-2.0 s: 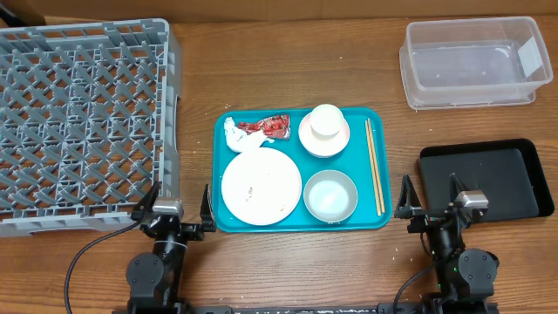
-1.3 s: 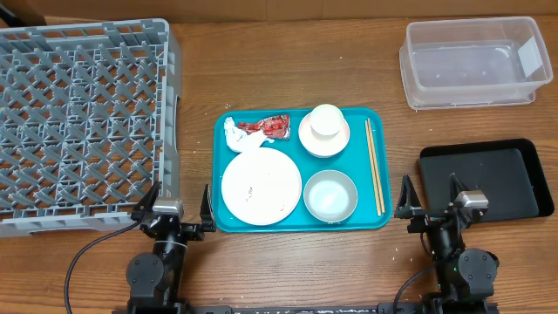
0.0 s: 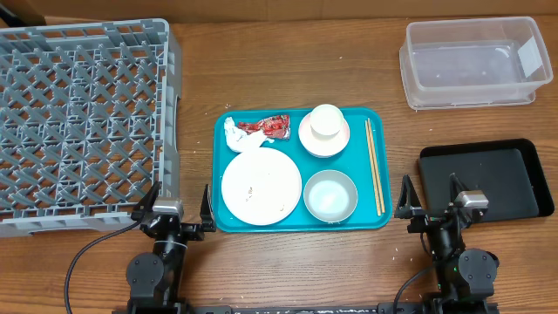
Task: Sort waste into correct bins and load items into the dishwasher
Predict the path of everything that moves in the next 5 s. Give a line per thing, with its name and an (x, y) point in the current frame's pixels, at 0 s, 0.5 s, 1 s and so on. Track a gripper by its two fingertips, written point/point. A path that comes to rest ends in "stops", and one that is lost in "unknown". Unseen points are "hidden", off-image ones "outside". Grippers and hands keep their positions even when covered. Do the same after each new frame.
light grey bowl: (330, 196) (330, 196) (330, 196) (330, 196) (330, 196) (330, 196) (330, 196) (329, 197) (328, 197) (326, 198) (273, 146)
robot's left gripper: (159, 183)/(206, 186) (181, 171)/(225, 197) (196, 151)/(236, 166) (250, 127)/(292, 143) (229, 125)/(271, 133) (260, 131)/(296, 135) (321, 167)/(346, 175) (341, 191)/(362, 198) (341, 206)/(361, 212) (346, 208)/(349, 208) (356, 170)/(357, 170)

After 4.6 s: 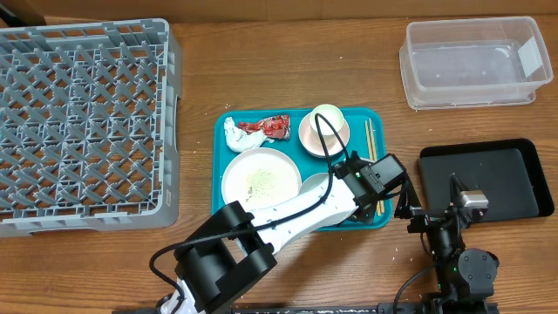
light grey bowl: (326, 198) (260, 133) (177, 71) (115, 65) (86, 75) (76, 83) (70, 87) (63, 97) (64, 102) (66, 108) (66, 110)
robot's left gripper: (347, 206)/(347, 206) (350, 155)/(350, 155) (192, 54)/(192, 53) (92, 56)/(92, 56) (79, 85)/(79, 85) (78, 87)/(78, 87) (65, 91)/(59, 77) (20, 108)/(6, 90) outside (56, 70)/(102, 55) (81, 98)/(81, 98)

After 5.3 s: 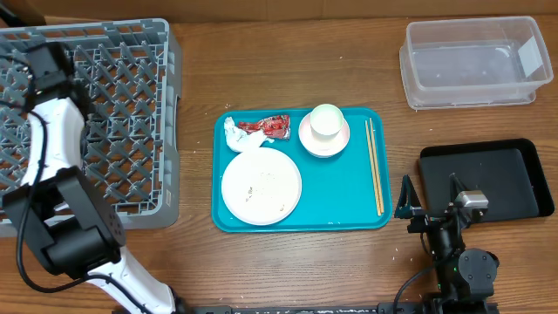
white cup: (326, 121) (326, 121) (326, 121) hidden hidden hidden hidden hidden hidden hidden (96, 51)
robot's left gripper: (59, 111)/(59, 111) (32, 132)/(32, 132) (125, 55)/(151, 32) (314, 97)/(343, 109) (328, 118)/(349, 133) (331, 123)/(347, 134) (337, 133)/(338, 134) (324, 75)/(324, 75) (109, 15)/(109, 15) (81, 38)/(81, 38) (81, 42)/(81, 42)

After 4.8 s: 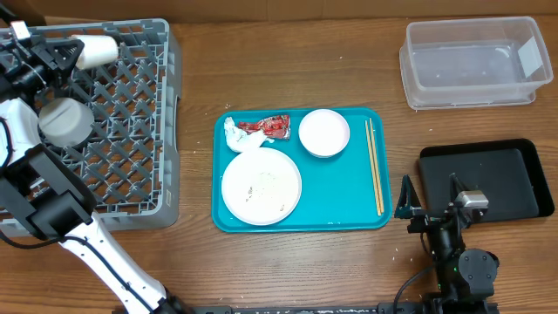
white cup: (94, 51) (99, 51) (102, 51) (102, 51) hidden hidden hidden (82, 68) stops
robot's left gripper: (82, 42)/(82, 42) (82, 48)/(82, 48) outside (88, 29)/(115, 17) (119, 47)/(124, 46) (117, 53)/(117, 53) (87, 67)/(87, 67) (60, 60)/(60, 60) (77, 38)/(77, 37) (68, 50)/(68, 50) (70, 50)/(70, 50)

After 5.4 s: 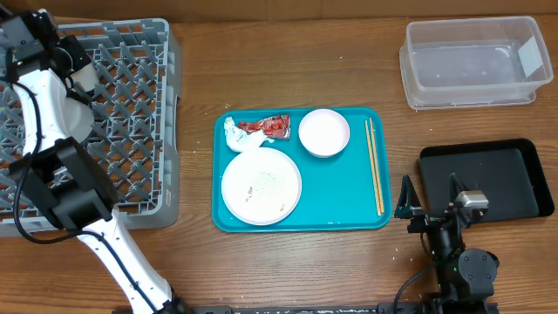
robot's left gripper: (75, 54)/(75, 54) (29, 74)/(29, 74) (30, 16)/(30, 16) (91, 36)/(91, 36) (85, 49)/(86, 48) (72, 68)/(72, 68) (70, 47)/(70, 47) (100, 32)/(100, 32) (84, 51)/(84, 51) (51, 78)/(51, 78) (33, 54)/(46, 43)

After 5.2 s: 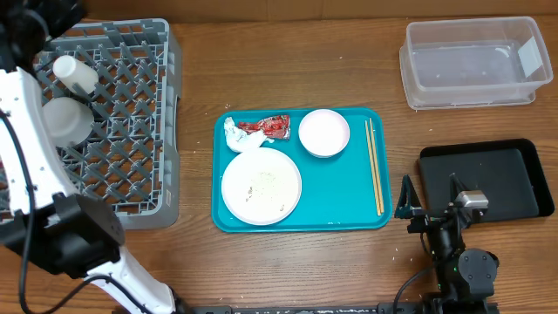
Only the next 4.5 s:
pale pink bowl: (324, 133) (324, 133) (324, 133) (324, 136) (220, 116) (116, 96) (77, 121) (52, 140) (41, 152) (47, 149)
robot's left gripper: (63, 11)/outside (277, 84)/(310, 82) (338, 134)/(356, 140) (345, 147)/(346, 148) (299, 98)/(299, 98) (129, 77)/(129, 77) (40, 113)/(40, 113) (40, 133)/(40, 133) (25, 152)/(25, 152) (31, 146)/(31, 146)

